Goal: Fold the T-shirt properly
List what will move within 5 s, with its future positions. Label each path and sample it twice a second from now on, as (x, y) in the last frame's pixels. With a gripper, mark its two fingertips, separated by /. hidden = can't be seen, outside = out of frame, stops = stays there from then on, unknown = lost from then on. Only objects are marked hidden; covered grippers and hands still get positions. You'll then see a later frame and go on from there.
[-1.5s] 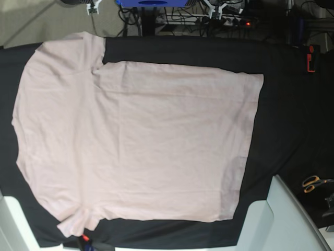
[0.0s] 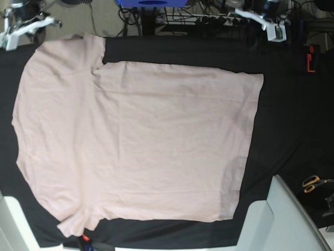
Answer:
robot's left gripper: (251, 46)/(251, 46) (285, 63)/(285, 63) (285, 64)/(285, 64) (289, 65)/(289, 65) (291, 65)/(283, 67) (278, 60)/(273, 65) (279, 70)/(271, 77) (267, 76)/(259, 84) (258, 80)/(250, 88) (257, 88)/(248, 96) (253, 91)/(252, 91)
robot's right gripper: (39, 44)/(39, 44) (29, 65)/(20, 59) (34, 56)/(29, 48) (45, 61)/(39, 55) (46, 59)/(45, 58) (46, 58)/(46, 58) (46, 58)/(46, 58) (45, 58)/(45, 58) (45, 59)/(45, 59) (45, 59)/(45, 59) (50, 59)/(49, 59)

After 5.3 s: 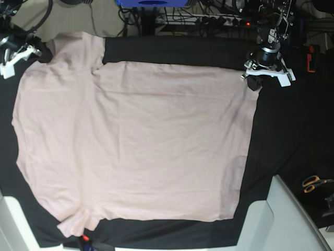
pale pink T-shirt: (129, 136) (128, 146) (127, 156) (127, 161) (127, 165) (128, 168) (129, 169) stops
robot's left gripper: (254, 87)/(253, 88) (255, 107)/(255, 107) (251, 126)/(250, 126) (254, 140)/(253, 140) (255, 145)/(255, 145) (257, 151)/(257, 152) (253, 156)/(252, 156) (254, 158)/(253, 158) (251, 158)/(251, 159) (254, 160)/(251, 162) (287, 155)/(272, 165)
robot's right gripper: (47, 63)/(46, 63) (37, 94)/(37, 93) (28, 121)/(28, 121) (38, 137)/(38, 137) (41, 147)/(40, 147) (38, 160)/(38, 159) (41, 162)/(40, 162) (45, 165)/(45, 165) (48, 170)/(48, 169) (51, 182)/(43, 173) (16, 158)/(16, 146)

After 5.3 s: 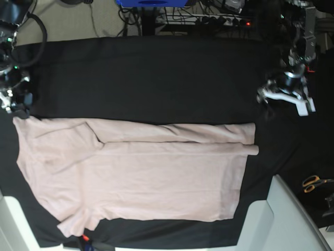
pale pink T-shirt: (129, 170) (129, 170) (129, 170) (129, 170) (129, 170) (129, 170) (129, 170) (131, 168) (135, 156) (135, 141) (138, 123)
robot's left gripper: (284, 113)/(268, 120) (280, 96)/(264, 103) (275, 97)/(260, 105) (257, 113)/(244, 124) (252, 119)/(245, 133) (244, 129)/(236, 142) (243, 128)/(242, 131) (252, 124)/(251, 124) (254, 114)/(254, 114) (251, 94)/(251, 94) (266, 77)/(266, 77)
robot's right gripper: (21, 119)/(24, 106) (24, 131)/(26, 118) (25, 130)/(25, 129) (25, 129)/(26, 129) (25, 130)/(25, 129) (25, 130)/(25, 129) (25, 130)/(25, 129) (27, 127)/(27, 126) (25, 120)/(25, 120) (20, 100)/(20, 99) (16, 84)/(16, 83)

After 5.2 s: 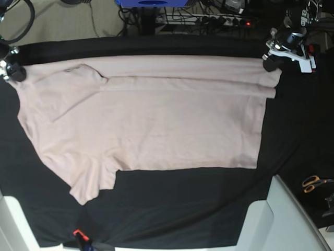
pale pink T-shirt: (139, 116) (139, 110) (138, 107) stops
robot's left gripper: (270, 69)/(269, 70) (269, 63)/(269, 64) (259, 54)/(259, 54) (264, 56)/(264, 56) (266, 52)/(263, 53) (283, 39)/(273, 45) outside/(328, 51) (330, 50)/(322, 58) (328, 49)/(320, 57) (284, 74)/(272, 77) (298, 73)/(287, 78)
robot's right gripper: (18, 82)/(18, 81) (25, 71)/(25, 70) (26, 70)/(26, 69) (25, 68)/(25, 67) (25, 72)/(24, 64) (19, 71)/(18, 59) (0, 69)/outside (20, 139)/(7, 134) (33, 153)/(21, 146) (52, 152)/(38, 148) (51, 152)/(37, 148)

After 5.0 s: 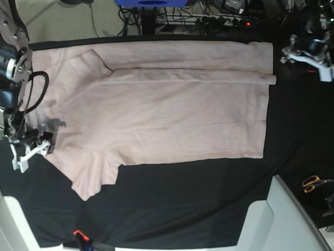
robot's left gripper: (298, 73)/(287, 78) (287, 75)/(276, 79) stops
robot's right gripper: (51, 152)/(37, 148) (50, 160)/(36, 155) (38, 157)/(24, 152) (49, 155)/(35, 151) (40, 153)/(39, 153) (46, 147)/(45, 147) (51, 123)/(50, 123) (50, 147)/(34, 144) (55, 139)/(42, 137) (64, 134)/(49, 130) (61, 134)/(51, 132)

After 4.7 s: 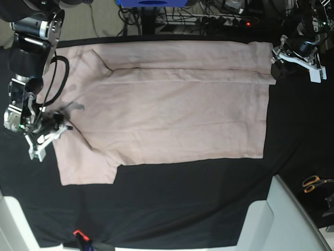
robot's left gripper: (286, 73)/(276, 77) (286, 73)/(276, 77) (286, 73)/(276, 77) (286, 74)/(276, 79) (290, 128)/(280, 134) (261, 145)/(250, 150) (279, 138)/(268, 143) (269, 135)/(258, 140) (261, 130)/(261, 130) (263, 121)/(263, 121) (264, 113)/(263, 113)
robot's right gripper: (61, 133)/(52, 131) (60, 134)/(50, 132) (60, 137)/(50, 135) (53, 135)/(52, 135) stops

